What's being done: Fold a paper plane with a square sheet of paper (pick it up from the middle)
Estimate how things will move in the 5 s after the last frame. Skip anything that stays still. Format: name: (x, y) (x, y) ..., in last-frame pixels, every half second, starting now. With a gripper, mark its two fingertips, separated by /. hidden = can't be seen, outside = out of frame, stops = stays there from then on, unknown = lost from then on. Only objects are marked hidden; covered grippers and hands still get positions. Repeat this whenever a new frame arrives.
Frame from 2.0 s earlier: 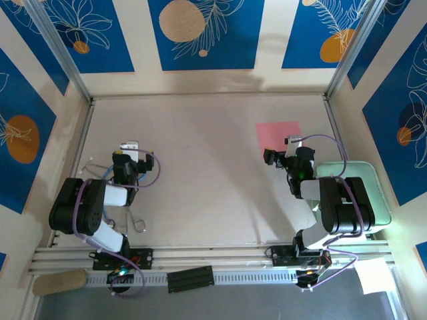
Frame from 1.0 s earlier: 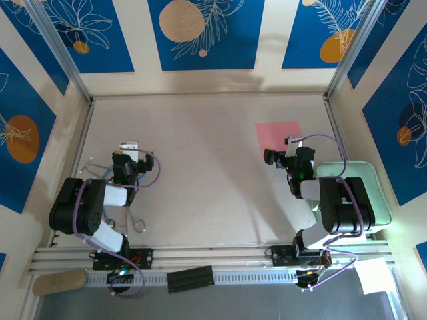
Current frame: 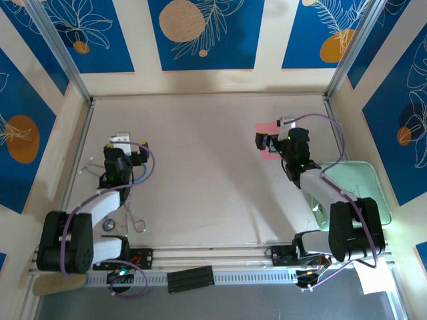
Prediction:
pink square paper sheet: (281, 140) (281, 140) (281, 140) (275, 144) (251, 158) (237, 166) (234, 167) (219, 175) (209, 180) stops
robot's left gripper: (116, 144)/(141, 143) (126, 143)/(147, 135) (138, 146)/(156, 139) (140, 151)/(158, 142) (141, 155)/(159, 146) (142, 155)/(160, 145) (152, 157)/(170, 148) (160, 156)/(179, 149) (173, 162)/(194, 159) (194, 175)/(215, 175) (202, 177)/(221, 178)
robot's right gripper: (261, 134)/(284, 132) (257, 124)/(276, 132) (271, 129)/(288, 140) (268, 138)/(285, 151) (236, 157)/(252, 170) (213, 166)/(226, 180) (232, 145)/(248, 156) (228, 154)/(245, 162) (213, 153)/(230, 164) (242, 146)/(260, 156) (244, 148)/(261, 158)

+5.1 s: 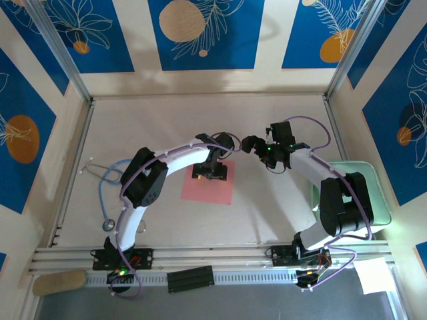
pink square paper sheet: (209, 180) (209, 180) (209, 180) (220, 165) (212, 167) (210, 173) stops
robot's left gripper: (201, 178)/(219, 180) (202, 179)/(219, 181) (205, 179)/(216, 180) (215, 162)/(222, 162) (208, 166)/(213, 164) (202, 173)/(207, 171) (200, 174)/(206, 171) (195, 176)/(205, 172) stops
robot's right gripper: (244, 148)/(261, 158) (244, 148)/(261, 158) (244, 148)/(261, 159) (246, 147)/(261, 159) (238, 152)/(247, 160) (220, 165)/(224, 167) (217, 172)/(219, 173) (215, 172)/(218, 173) (225, 160)/(230, 163) (232, 163)/(237, 166) (225, 167)/(230, 170)

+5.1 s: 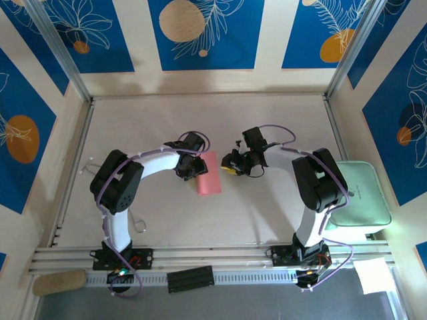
robot's left gripper: (194, 178)/(203, 175) (193, 179)/(203, 176) (193, 180)/(203, 176) (194, 176)/(204, 173) (196, 162)/(203, 159) (208, 173)/(209, 172) (204, 177)/(204, 177) (191, 180)/(192, 180) (203, 182)/(203, 182) (193, 188)/(193, 188) (202, 188)/(203, 188)
robot's right gripper: (222, 167)/(227, 170) (214, 169)/(217, 171) (213, 171)/(216, 172) (215, 173)/(217, 174) (216, 174)/(217, 174) stops

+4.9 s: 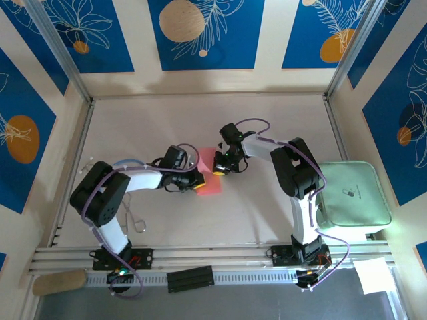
robot's left gripper: (205, 183)/(205, 183) (196, 196)/(196, 196) (201, 166)/(201, 166) (201, 172)/(201, 172) (191, 170)/(191, 170) (203, 166)/(203, 166) (189, 164)/(190, 164) (202, 160)/(203, 160) (188, 159)/(188, 159) (203, 155)/(203, 155) (193, 155)/(193, 155)

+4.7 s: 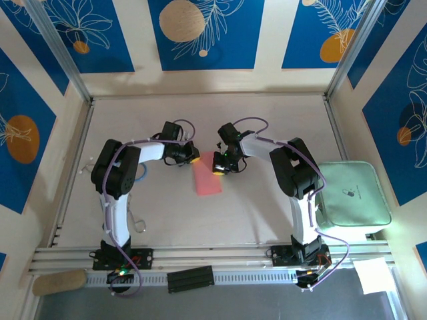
robot's left gripper: (199, 158)/(199, 157) (185, 151)/(185, 151) (191, 153)/(191, 153) (193, 162)/(193, 162) (193, 162)/(193, 162) (193, 162)/(193, 162) (193, 162)/(193, 162) (193, 159)/(194, 158) (181, 158)/(189, 152) (194, 165)/(201, 160) (205, 167)/(209, 165)
robot's right gripper: (218, 175)/(219, 175) (218, 175)/(219, 175) (217, 173)/(217, 173) (213, 170)/(214, 170) (202, 179)/(202, 179) (199, 183)/(199, 183) (206, 196)/(206, 196) (211, 183)/(213, 184) (207, 168)/(211, 169) (215, 172)/(220, 174) (225, 178)/(235, 184)

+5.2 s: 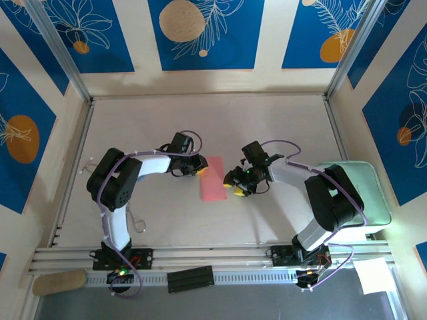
robot's right gripper: (226, 186)/(235, 191) (223, 192)/(231, 196) (224, 194)/(231, 198) (223, 193)/(228, 196) (223, 191)/(227, 193) (225, 191)/(227, 192) (225, 190)/(226, 190) (213, 181)/(214, 182) (210, 182)/(210, 182) stops

